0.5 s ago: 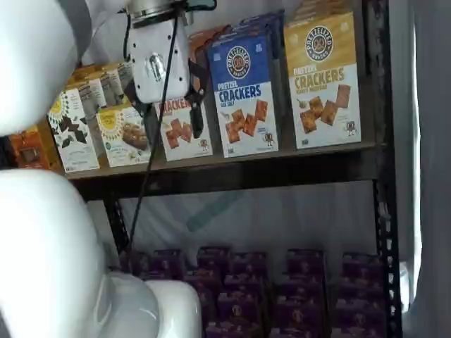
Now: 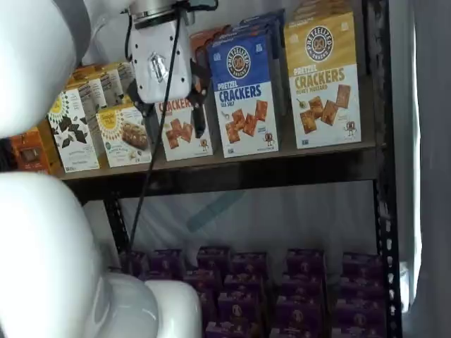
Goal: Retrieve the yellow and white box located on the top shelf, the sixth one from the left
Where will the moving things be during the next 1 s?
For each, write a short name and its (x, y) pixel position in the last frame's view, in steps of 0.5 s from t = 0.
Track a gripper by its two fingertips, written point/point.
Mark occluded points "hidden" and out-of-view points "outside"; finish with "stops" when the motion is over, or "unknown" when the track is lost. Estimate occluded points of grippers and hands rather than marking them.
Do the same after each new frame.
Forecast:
robot gripper: (155, 145)/(199, 137) (183, 131)/(227, 120) (207, 120)/(253, 108)

